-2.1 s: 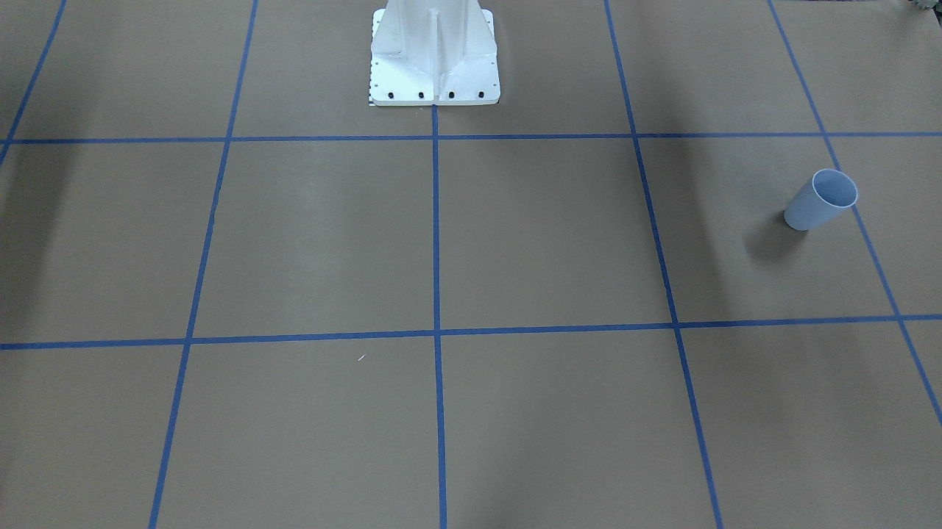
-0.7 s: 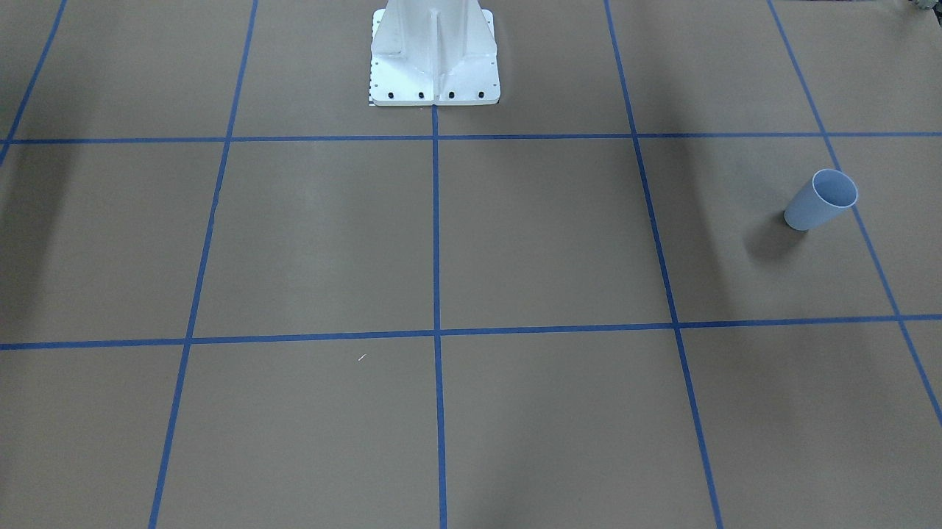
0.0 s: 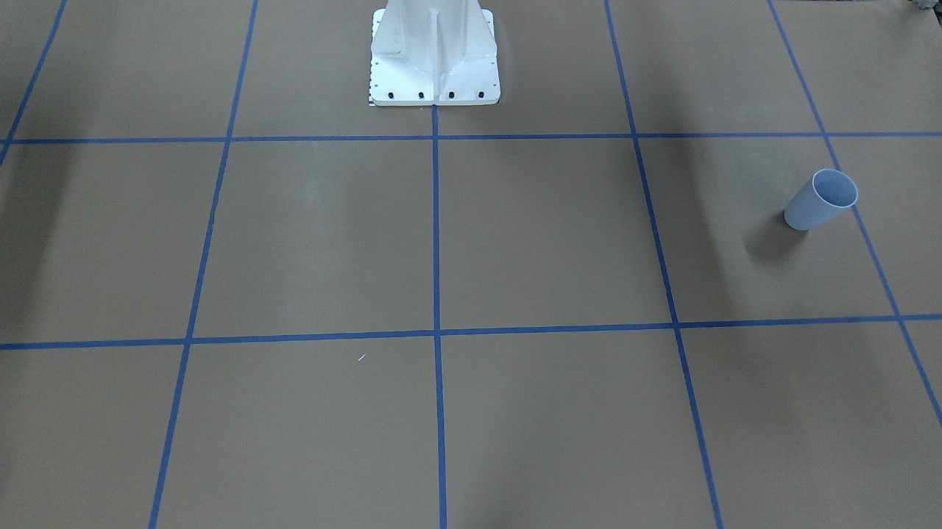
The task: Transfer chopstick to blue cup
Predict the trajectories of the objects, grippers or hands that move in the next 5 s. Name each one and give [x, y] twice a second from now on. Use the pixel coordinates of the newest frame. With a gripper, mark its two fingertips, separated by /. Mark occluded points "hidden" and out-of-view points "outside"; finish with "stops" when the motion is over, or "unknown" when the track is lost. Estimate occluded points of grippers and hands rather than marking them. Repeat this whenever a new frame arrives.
blue cup: [820, 200] [820, 200] [820, 200] [820, 200] [820, 200] [820, 200] [820, 200] [800, 203] [777, 207] [676, 218] [531, 233]
robot's left gripper: outside outside outside [932, 211]/[882, 209] [890, 204]/[843, 199] [872, 203]/[827, 197] [866, 205]/[828, 200] [839, 202]/[837, 202] [809, 199]/[807, 198] [709, 226]/[706, 226] [537, 228]/[535, 228]

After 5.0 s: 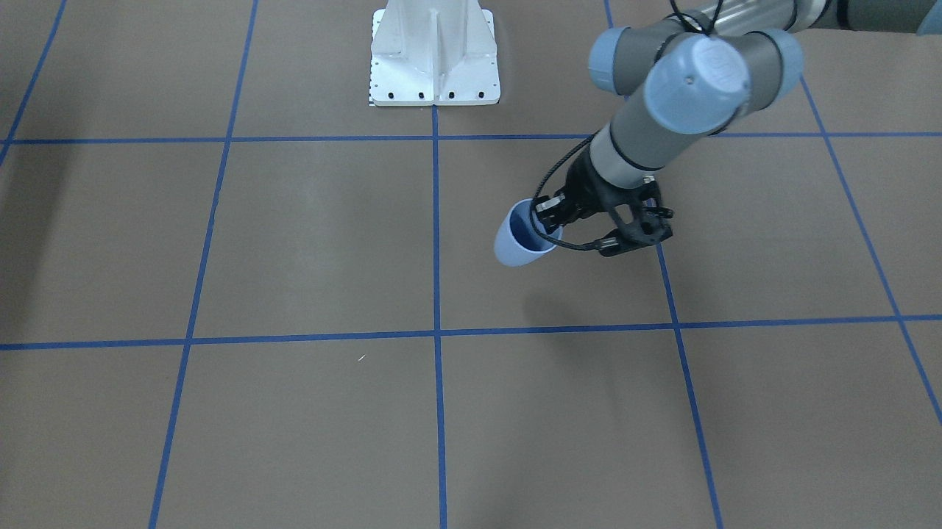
blue cup: [525, 234] [452, 253] [438, 257] stops
robot's left gripper: [534, 228]/[531, 229] [469, 247]/[466, 248] [461, 250]/[458, 251] [458, 248]/[455, 249] [463, 237]/[433, 244] [492, 226]/[436, 237] [501, 227]/[444, 237] [502, 226]/[445, 237] [506, 227]/[449, 238] [509, 228]/[453, 239] [516, 226]/[459, 235]

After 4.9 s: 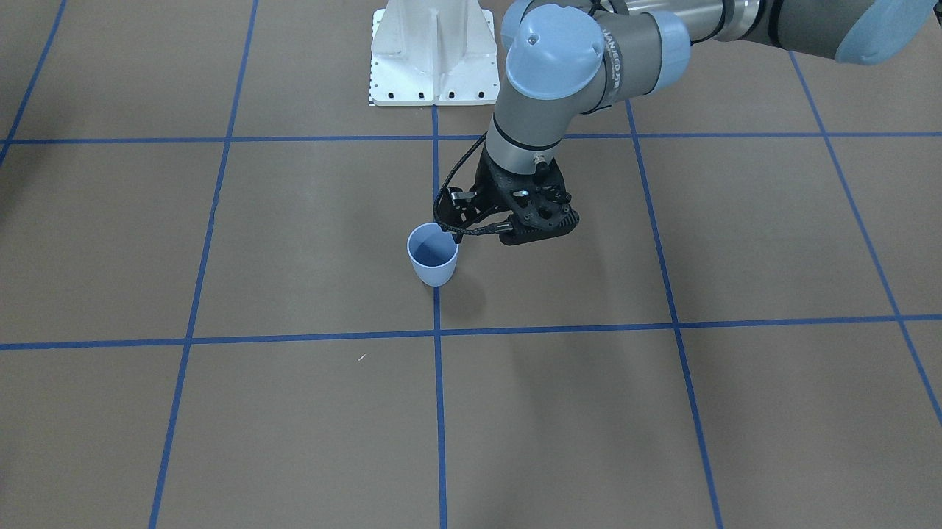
pink chopstick: hidden hidden hidden hidden hidden hidden hidden hidden [296, 219] [366, 205] [436, 190]
robot's left gripper: [514, 226]/[457, 236] [520, 225]/[463, 235] [520, 224]/[463, 232] [527, 224]/[471, 234] [540, 222]/[484, 231] [625, 244]/[565, 245] [782, 281]/[717, 282] [934, 297]/[866, 290] outside/[905, 270] stops
robot's right gripper: outside outside outside outside outside outside outside [144, 186]/[137, 186] [315, 144]/[308, 143] [417, 125]/[411, 125] [439, 132]/[433, 132]

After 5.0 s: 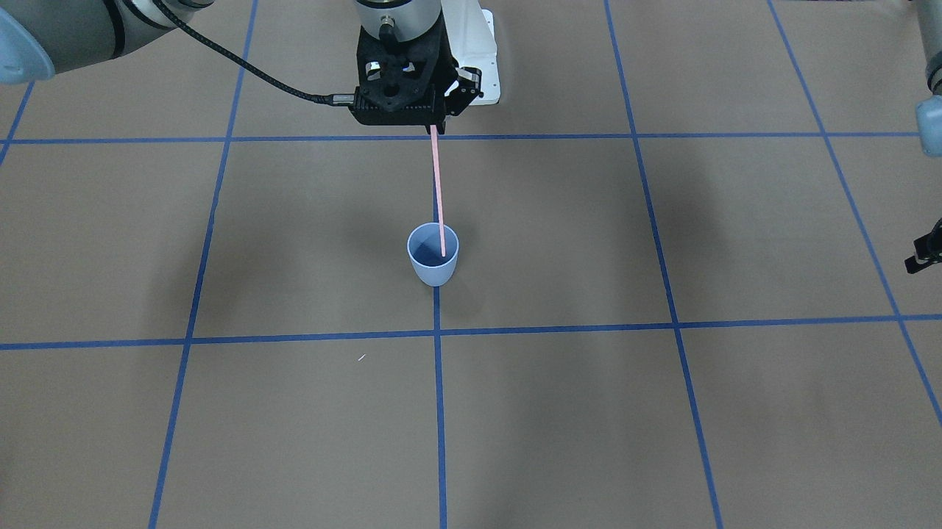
pink chopstick: [439, 190] [437, 199] [435, 208] [435, 214] stops
robot's left gripper: outside/[910, 270] outside/[910, 272] outside/[910, 273] outside/[911, 278] outside/[912, 278] outside/[912, 278] outside/[913, 279] outside/[920, 278] outside/[940, 268] outside outside
robot's right gripper: [439, 132]/[433, 132] [433, 139]/[427, 139] [431, 152]/[426, 152] [435, 173]/[430, 173] [444, 177]/[418, 178] [425, 200]/[363, 196] [258, 245]/[195, 234] [32, 255]/outside outside outside outside

